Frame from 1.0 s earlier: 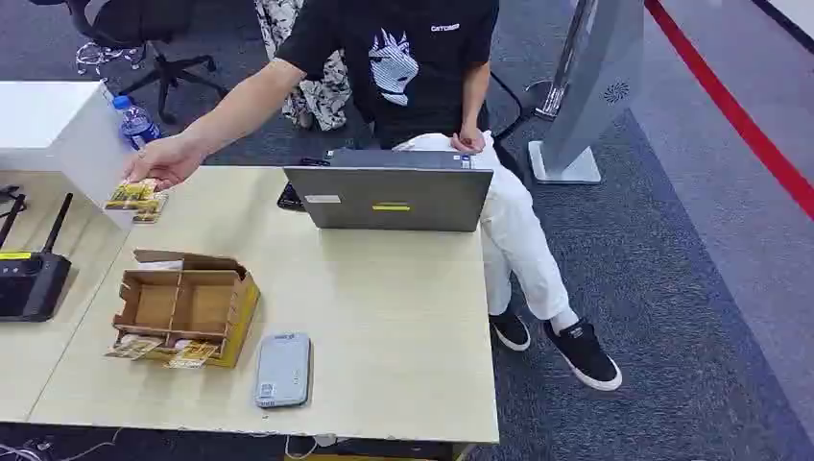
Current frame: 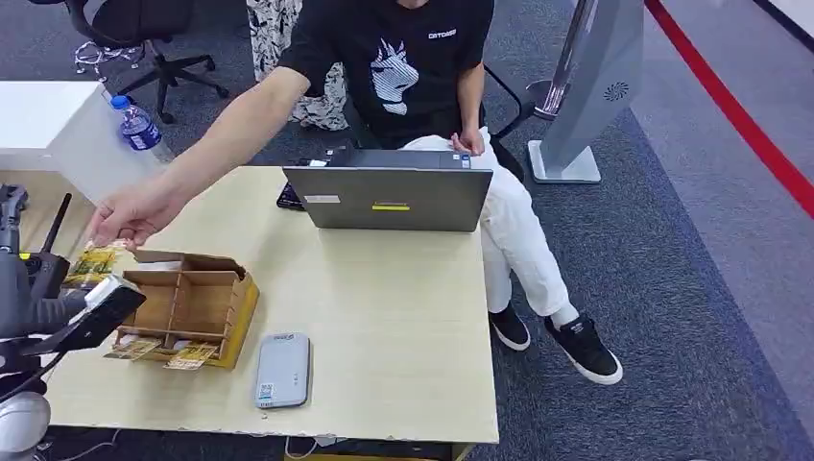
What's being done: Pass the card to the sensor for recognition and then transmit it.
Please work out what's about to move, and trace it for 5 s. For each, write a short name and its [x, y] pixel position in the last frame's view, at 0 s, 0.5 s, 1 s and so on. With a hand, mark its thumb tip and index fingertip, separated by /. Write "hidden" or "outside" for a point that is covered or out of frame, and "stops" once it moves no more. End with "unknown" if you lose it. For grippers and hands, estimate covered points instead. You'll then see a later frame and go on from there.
yellow printed card: [93, 266] [140, 276] [155, 271] [241, 303] [293, 336] hidden hidden [286, 299] [228, 238] [211, 208] [207, 200]
robot hand: [92, 295]/[19, 194] [158, 283]/[150, 228] [161, 279]/[160, 264] [251, 309]/[250, 297] [303, 341]/[307, 326] [300, 344]/[303, 330] [301, 346]/[304, 333] [296, 312]/[300, 299] [243, 241]/[244, 228] [218, 214]/[216, 199] [219, 259]/[221, 231]
human hand: [98, 245]/[88, 242] [140, 259]/[134, 255] [146, 253]/[142, 252] [208, 188]/[198, 185] [212, 171]/[202, 169] [217, 173]/[205, 171] [218, 174]/[206, 172] [218, 173]/[207, 172] [221, 173]/[202, 177] [209, 185]/[188, 183] [203, 191]/[182, 186]

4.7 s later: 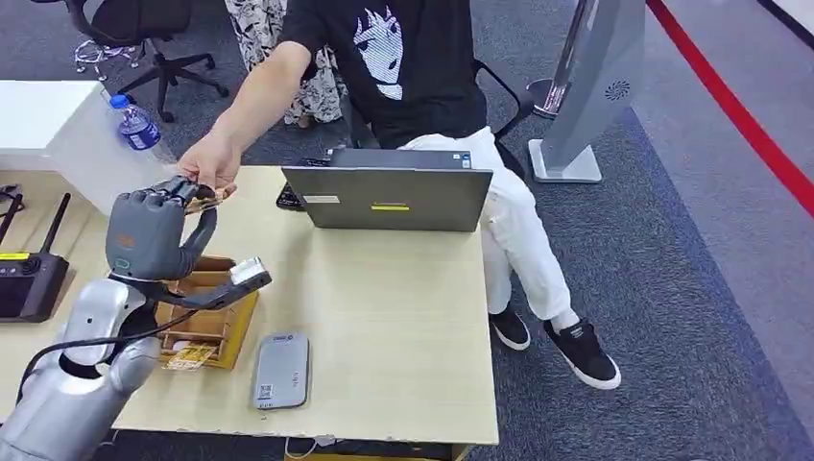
yellow printed card: [210, 200] [205, 199] [200, 199] [198, 199] [198, 199] [198, 199] [198, 199] [207, 203] [217, 209] [228, 215] [228, 215]
yellow printed card: [192, 354] [192, 354] [192, 354] [192, 354] [192, 354] [192, 355] [192, 355] [176, 303] [156, 237] [136, 172] [164, 162]
robot hand: [211, 209]/[209, 192] [224, 292]/[229, 257] [238, 375]/[250, 322] [209, 409]/[216, 343] [186, 401]/[187, 340] [184, 389]/[186, 340] [182, 377]/[185, 340] [160, 323]/[162, 296] [134, 260]/[133, 241] [107, 196]/[104, 186] [139, 227]/[108, 181]
human hand: [203, 191]/[182, 185] [202, 190]/[182, 187] [201, 190]/[182, 190] [200, 191]/[182, 192] [200, 191]/[182, 193] [200, 191]/[183, 193] [201, 191]/[183, 193] [170, 176]/[165, 196] [131, 158]/[141, 198] [92, 140]/[118, 201] [166, 150]/[142, 163]

